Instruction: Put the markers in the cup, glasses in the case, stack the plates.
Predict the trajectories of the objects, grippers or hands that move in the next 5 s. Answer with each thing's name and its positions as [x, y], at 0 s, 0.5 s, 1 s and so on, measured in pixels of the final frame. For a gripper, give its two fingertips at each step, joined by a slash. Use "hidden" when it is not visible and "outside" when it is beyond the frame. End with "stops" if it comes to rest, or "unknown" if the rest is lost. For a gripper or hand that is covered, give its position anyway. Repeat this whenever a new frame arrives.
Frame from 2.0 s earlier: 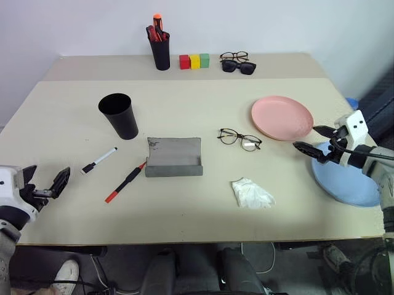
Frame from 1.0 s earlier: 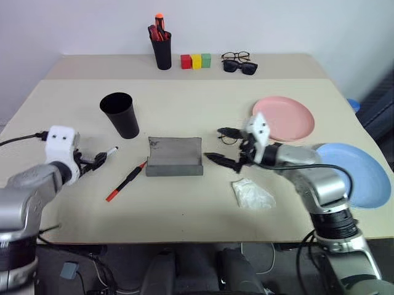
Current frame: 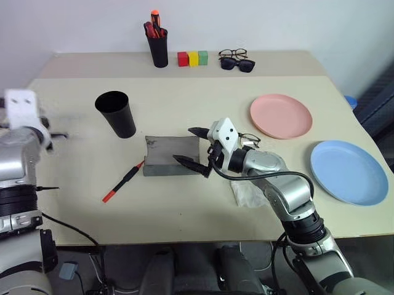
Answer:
white marker with black cap: [30, 120] [93, 63] [103, 100] [111, 114] [111, 114] [111, 114] [113, 113] [109, 114] [111, 114] stops
red and black marker: [124, 181] [122, 183] [122, 183] [122, 183] [108, 166] [93, 149] [62, 111] [91, 63] [113, 109] hidden [114, 109]
left gripper: [30, 114]/[34, 116] [90, 43]/[95, 43] [98, 78]/[109, 79] [101, 101]/[124, 114] [94, 110]/[111, 118] [86, 118]/[97, 123] [58, 100]/[63, 101] [86, 53]/[92, 54] [102, 83]/[113, 79] [142, 95]/[165, 114] [176, 134]/[187, 157]
right gripper: [188, 129]/[172, 155] [186, 88]/[164, 113] [187, 90]/[165, 115] [199, 91]/[179, 115] [201, 92]/[181, 116] [203, 93]/[184, 117] [203, 94]/[184, 119] [182, 88]/[162, 114] [170, 90]/[148, 117] [207, 98]/[190, 125] [244, 121]/[227, 145]

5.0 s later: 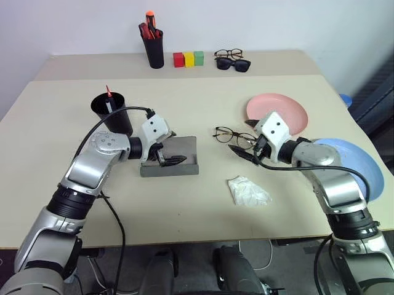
thin round-framed glasses: [235, 138] [236, 136] [237, 134] [203, 138] [161, 151] [171, 153] [174, 152] [176, 154] [177, 157] [174, 168] [172, 178]
grey glasses case: [170, 157] [170, 157] [170, 157] [171, 156] [171, 156] [170, 157] [170, 157] [172, 157] [172, 159] [171, 170] [169, 179]
left gripper: [176, 134]/[187, 157] [163, 136]/[177, 159] [150, 139]/[166, 160] [125, 139]/[145, 158] [105, 144]/[128, 160] [108, 141]/[131, 158] [124, 135]/[143, 150] [156, 131]/[165, 138] [173, 132]/[176, 136] [166, 149]/[172, 156] [163, 155]/[169, 163]
right gripper: [244, 121]/[227, 145] [243, 124]/[231, 139] [241, 128]/[235, 133] [206, 131]/[203, 134] [163, 142]/[160, 145] [172, 146]/[170, 149] [179, 145]/[176, 152] [192, 137]/[188, 156] [209, 130]/[202, 154] [225, 120]/[215, 142] [257, 124]/[246, 137]

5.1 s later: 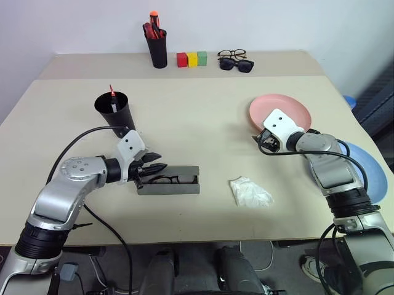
pink plate: [281, 116] [282, 117] [282, 117] [282, 117] [282, 117] [284, 117] [280, 116] [280, 116] [280, 116] [284, 118] [314, 130]
left gripper: [162, 156]/[168, 165] [154, 142]/[161, 151] [136, 140]/[143, 149] [108, 161]/[117, 168] [110, 155]/[118, 163] [122, 142]/[129, 148] [161, 143]/[164, 146] [162, 147]/[164, 149] [162, 150]/[164, 152] [167, 154]/[169, 157] [173, 153]/[175, 156]
right gripper: [263, 125]/[252, 136] [248, 117]/[236, 136] [217, 136]/[211, 155] [201, 162]/[200, 165] [197, 163]/[195, 166] [198, 155]/[197, 158] [207, 140]/[207, 143] [228, 133]/[223, 140] [249, 127]/[239, 137] [268, 131]/[258, 141] [299, 146]/[291, 154]

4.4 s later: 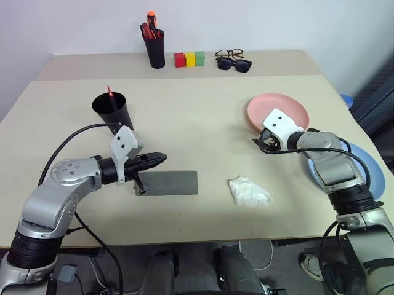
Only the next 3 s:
red and black marker: [115, 109] [117, 109] [119, 109] [121, 110] stops
pink plate: [278, 116] [308, 127] [337, 139] [359, 160] [352, 172] stops
crumpled white tissue: [251, 192] [251, 193] [252, 193] [252, 193] [253, 193] [268, 184] [335, 151]
left gripper: [166, 154]/[167, 157] [172, 154]/[173, 157] [177, 153]/[179, 156] [184, 152]/[186, 155] [184, 154]/[186, 157] [184, 154]/[186, 157] [185, 148]/[187, 151]
right gripper: [262, 128]/[252, 139] [293, 143]/[284, 152] [324, 157]/[317, 165] [333, 172]/[326, 180] [268, 186]/[260, 201] [275, 181]/[273, 186] [340, 155]/[337, 160]

